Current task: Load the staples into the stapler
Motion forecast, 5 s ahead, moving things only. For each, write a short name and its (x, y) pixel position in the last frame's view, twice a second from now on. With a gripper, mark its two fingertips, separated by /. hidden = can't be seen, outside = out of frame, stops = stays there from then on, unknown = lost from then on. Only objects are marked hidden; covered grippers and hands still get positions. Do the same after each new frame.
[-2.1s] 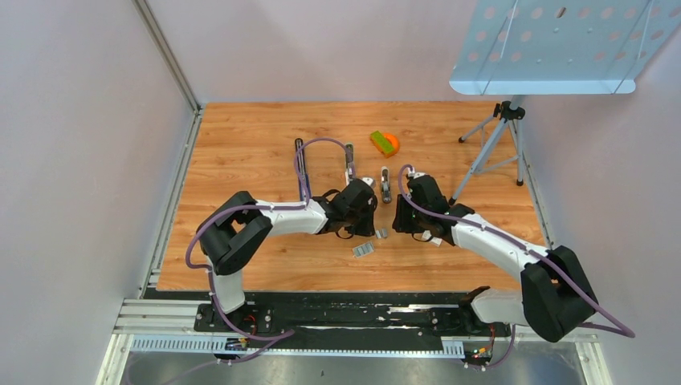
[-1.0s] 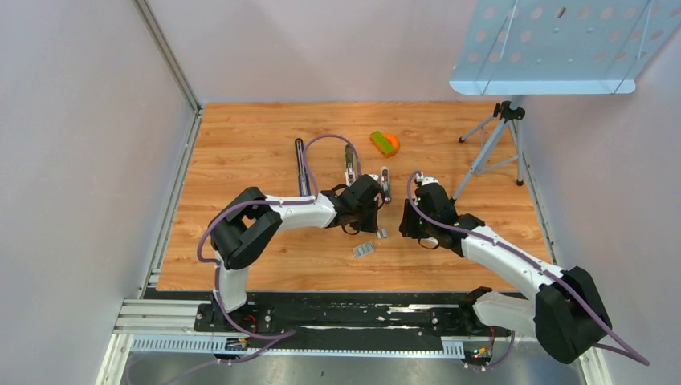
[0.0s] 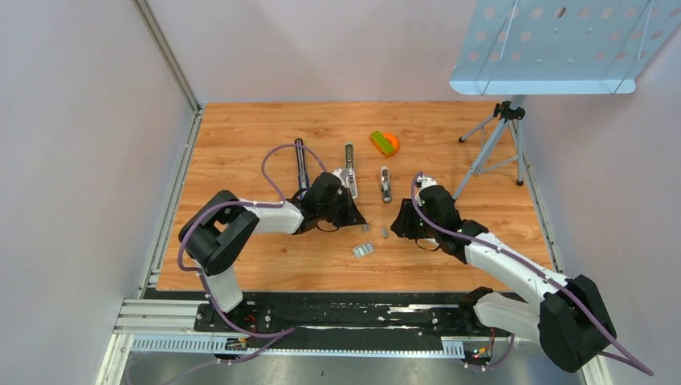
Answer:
long staple strip: (365, 228) (368, 214) (368, 212) (368, 213) (368, 213) (368, 213) (367, 213) (368, 213) (370, 214) (372, 204) hidden
robot's left gripper: (365, 221)/(365, 221) (368, 205)/(368, 205) (368, 204)/(368, 204) (368, 206)/(368, 206) (368, 206)/(368, 206) (368, 206)/(368, 206) (368, 206)/(368, 206) (368, 205)/(368, 205) (354, 190)/(357, 190) (290, 163)/(319, 164) (267, 184)/(299, 191)
robot's right gripper: (392, 226)/(400, 226) (373, 214)/(382, 212) (373, 211)/(375, 207) (372, 213)/(373, 210) (368, 214)/(369, 212) (366, 215)/(368, 212) (366, 214)/(367, 213) (366, 214)/(366, 213) (368, 216)/(369, 215) (372, 205)/(374, 204) (382, 194)/(385, 194)

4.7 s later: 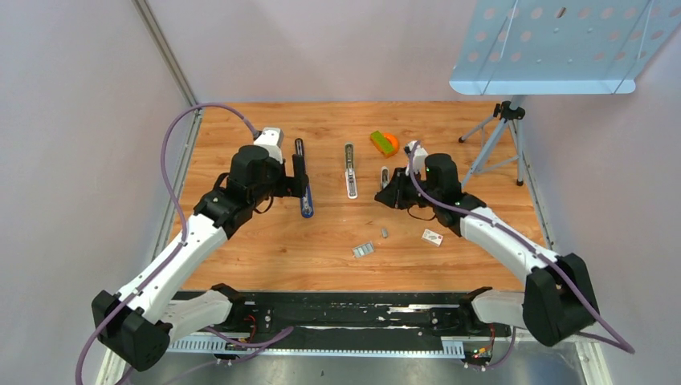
robot's left gripper: (275, 174)/(307, 177) (264, 190)/(295, 198) stops
robot's right gripper: (376, 197)/(378, 196) (388, 190)/(391, 190) stops

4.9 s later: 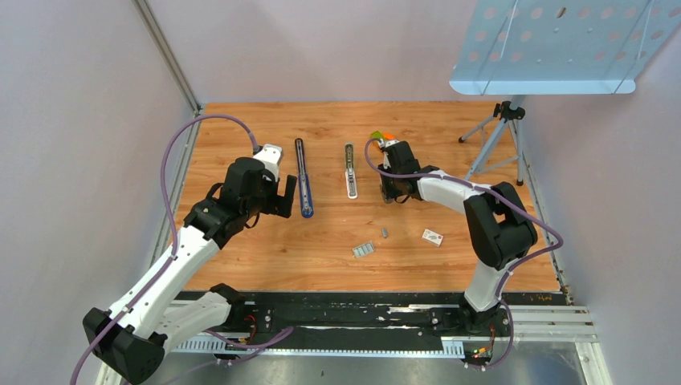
robot's left gripper: (260, 189)/(291, 198) (276, 190)/(304, 197) (287, 188)/(314, 192) (287, 190)/(314, 194) (290, 190)/(315, 193) (332, 189)/(350, 191) (364, 187)/(380, 188) (373, 190)/(387, 190) stops
robot's right gripper: (385, 192)/(389, 191) (385, 186)/(395, 184) (385, 185)/(395, 183) (386, 184)/(395, 182) (386, 187)/(396, 185) (385, 164)/(394, 163) (382, 160)/(389, 160) (381, 163)/(387, 163) (382, 164)/(387, 164) (384, 168)/(388, 168) (388, 173)/(392, 173)

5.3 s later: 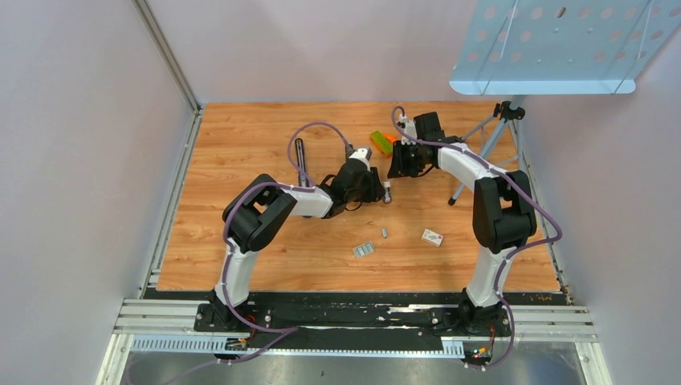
robot's left gripper: (376, 191)/(385, 191) (372, 192)/(382, 193) (371, 188)/(382, 188) (371, 188)/(383, 189) (373, 196)/(383, 197) (367, 182)/(380, 183) (343, 199)/(357, 201) (321, 205)/(337, 206) (314, 205)/(330, 205) stops
robot's right gripper: (389, 176)/(393, 176) (390, 177)/(395, 177) (390, 181)/(394, 181) (390, 192)/(394, 192) (389, 191)/(393, 191) (391, 184)/(397, 184) (380, 213)/(387, 212) (378, 227)/(385, 224) (381, 230)/(388, 228) stops

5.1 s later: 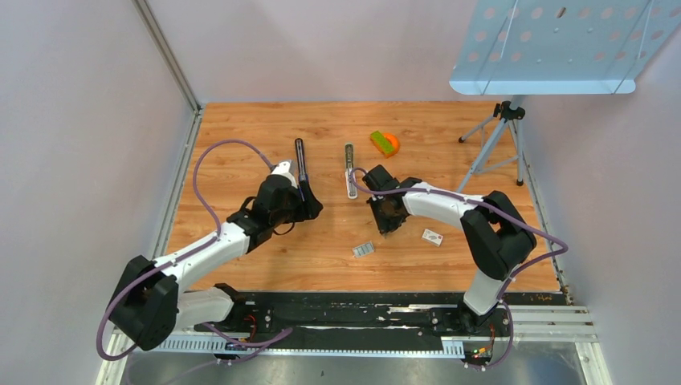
robot's right gripper: (382, 231)/(385, 230) (364, 201)/(367, 201) (354, 186)/(357, 186) stops

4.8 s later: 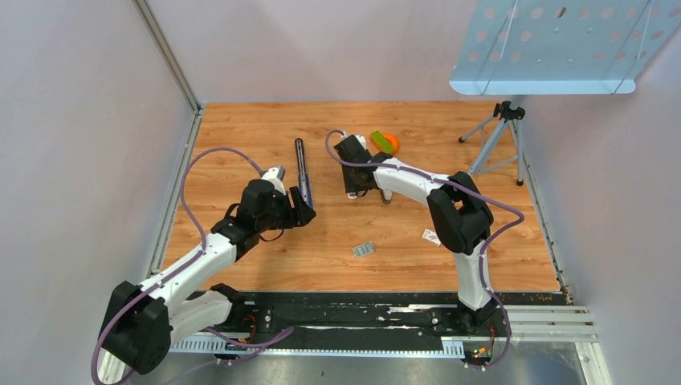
robot's left gripper: (298, 214)/(314, 212) (311, 201)/(324, 198) (333, 185)/(346, 181) (342, 185)/(353, 182) (344, 186)/(352, 184) (345, 185)/(352, 184) (340, 185)/(350, 182) (336, 186)/(347, 184) (338, 191)/(348, 189) stops
robot's right gripper: (350, 189)/(356, 187) (352, 162)/(362, 160) (343, 138)/(353, 137) (343, 139)/(351, 139) (345, 142)/(349, 141) (350, 159)/(354, 158) (356, 161)/(361, 160) (352, 174)/(358, 174) (352, 181)/(357, 181) (353, 179)/(357, 179) (359, 190)/(366, 189)

